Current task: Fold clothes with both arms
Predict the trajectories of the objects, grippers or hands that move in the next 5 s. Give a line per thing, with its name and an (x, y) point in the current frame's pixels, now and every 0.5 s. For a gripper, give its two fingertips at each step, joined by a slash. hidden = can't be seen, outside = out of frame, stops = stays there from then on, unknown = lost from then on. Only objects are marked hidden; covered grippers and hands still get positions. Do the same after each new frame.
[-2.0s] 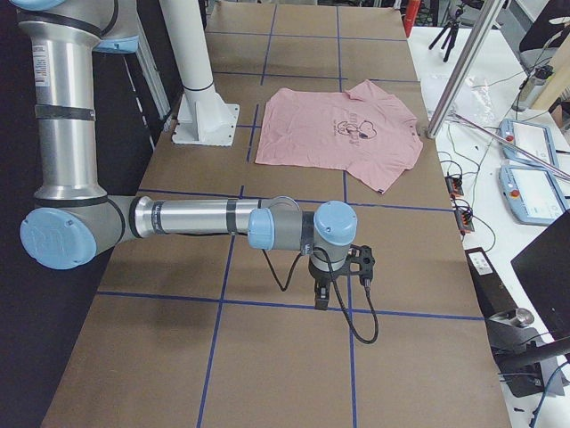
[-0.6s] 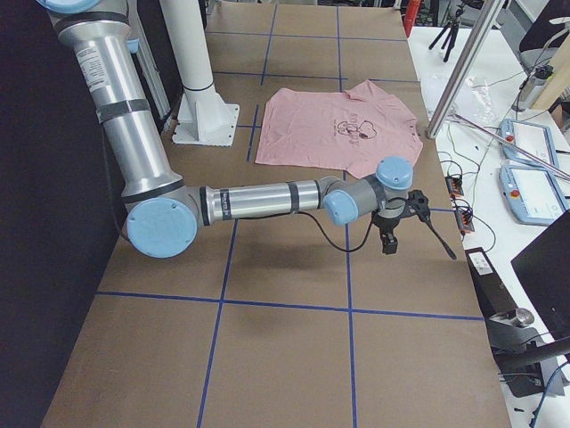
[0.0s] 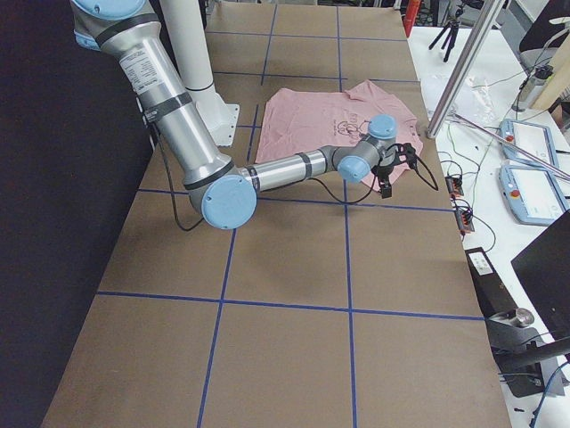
robot's right gripper: (379, 177)/(385, 197) (383, 171)/(387, 189) (381, 178)/(385, 196) (380, 182)/(384, 197) (380, 187)/(383, 195) (383, 187)/(383, 187) (382, 159)/(383, 160) (380, 136)/(381, 136) (380, 133)/(380, 134) (376, 119)/(379, 131) (376, 121)/(379, 139)

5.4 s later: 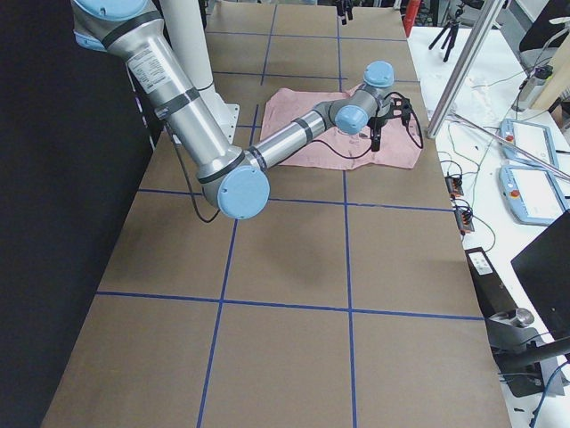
robot's left gripper: (351, 21)/(346, 25) (363, 48)/(361, 55) (372, 68)/(372, 77) (370, 74)/(370, 85) (369, 76)/(370, 85) (368, 79)/(368, 86) (368, 82)/(368, 85) (368, 81)/(368, 81) (372, 85)/(372, 85) (379, 98)/(380, 98) (376, 102)/(378, 105)
robot's right gripper: (374, 129)/(374, 150) (363, 139)/(364, 161) (358, 146)/(360, 168) (354, 148)/(357, 169) (353, 147)/(356, 169) (353, 148)/(356, 169) (353, 149)/(356, 170) stops

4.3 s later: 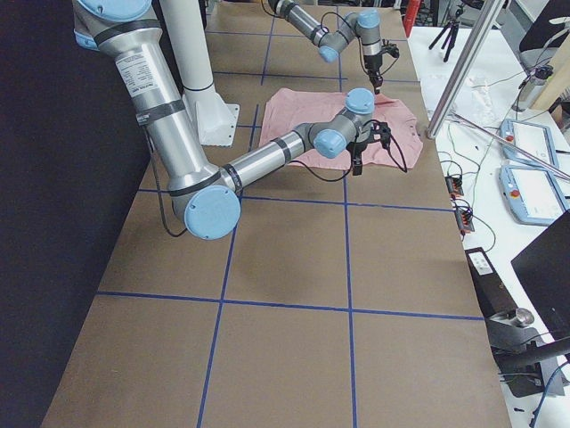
robot's left gripper: (377, 95)/(378, 95) (378, 102)/(379, 102) (371, 95)/(375, 101) (347, 82)/(349, 89) (323, 69)/(323, 76) stops
robot's right gripper: (352, 153)/(355, 174) (351, 153)/(354, 173) (349, 151)/(352, 172) (331, 140)/(331, 161) (291, 135)/(285, 154) (268, 145)/(262, 162) (261, 152)/(255, 168) (263, 151)/(258, 166) (263, 153)/(259, 167) (262, 153)/(257, 167) (260, 160)/(260, 160)

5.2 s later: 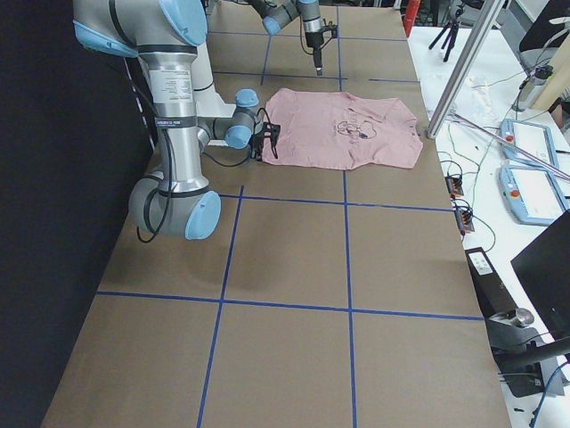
pink t-shirt: (338, 130) (338, 130) (339, 130) (339, 130) (339, 130) (340, 130) (340, 129) (340, 128) (331, 127) (318, 124) (315, 123)
robot's left gripper: (321, 69)/(320, 76) (311, 72)/(314, 79) (279, 87)/(286, 95) (274, 87)/(282, 96) (273, 87)/(281, 96) (274, 89)/(280, 97) (277, 94)/(278, 95) (278, 91)/(278, 91) (268, 79)/(269, 79) (244, 66)/(244, 66) (255, 63)/(255, 63)
robot's right gripper: (260, 159)/(260, 160) (265, 150)/(265, 150) (268, 142)/(268, 142) (269, 142)/(268, 143) (270, 142)/(269, 143) (271, 143)/(271, 143) (272, 144)/(272, 145) (272, 143)/(272, 143) (264, 137)/(264, 137) (245, 123)/(245, 124) (267, 123)/(267, 123)

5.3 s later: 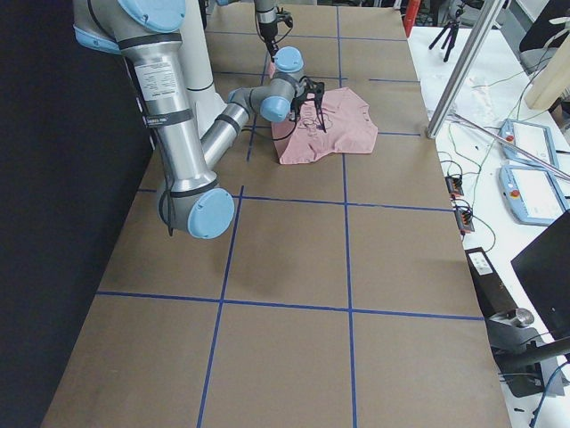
pink t-shirt: (319, 122) (325, 123) (330, 123) (334, 123) stops
robot's left gripper: (274, 63)/(274, 63) (309, 68)/(309, 68) (337, 82)/(337, 82) (347, 82)/(347, 82) (349, 82)/(349, 82) (348, 82)/(349, 83) (347, 81)/(349, 84) (343, 75)/(349, 83) (338, 66)/(343, 73) (334, 62)/(339, 70) (332, 64)/(337, 72)
robot's right gripper: (297, 118)/(297, 118) (345, 115)/(345, 116) (366, 130)/(366, 131) (378, 136)/(377, 137) (376, 135)/(376, 136) (366, 142)/(365, 143) (367, 142)/(366, 143) (367, 131)/(365, 146) (342, 130)/(338, 149) (321, 140)/(316, 156) (318, 146)/(313, 160)

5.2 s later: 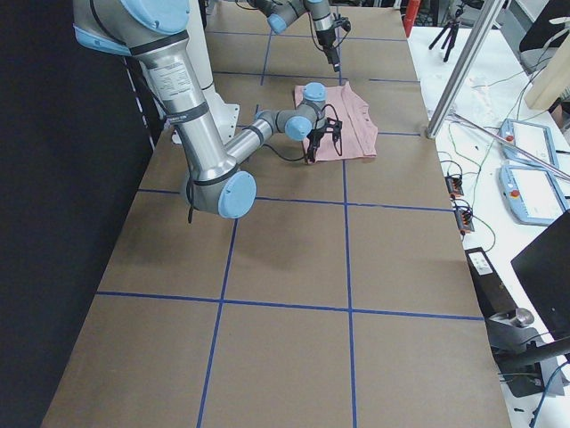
pink t-shirt: (335, 122) (335, 122) (335, 122) (333, 126) (321, 135) (297, 146) (277, 156) stops
robot's left gripper: (332, 64)/(337, 72) (332, 64)/(337, 72) (332, 64)/(337, 71) (332, 64)/(337, 71) (332, 63)/(337, 70) (330, 63)/(335, 70) (319, 71)/(323, 78) (286, 93)/(292, 101) (272, 103)/(278, 112) stops
robot's right gripper: (317, 147)/(313, 161) (313, 152)/(309, 164) (310, 159)/(309, 161) (309, 160)/(309, 161) (281, 160)/(281, 160) (232, 167)/(232, 168) (228, 157)/(225, 165) (259, 131)/(252, 148) (274, 124)/(266, 142) stops

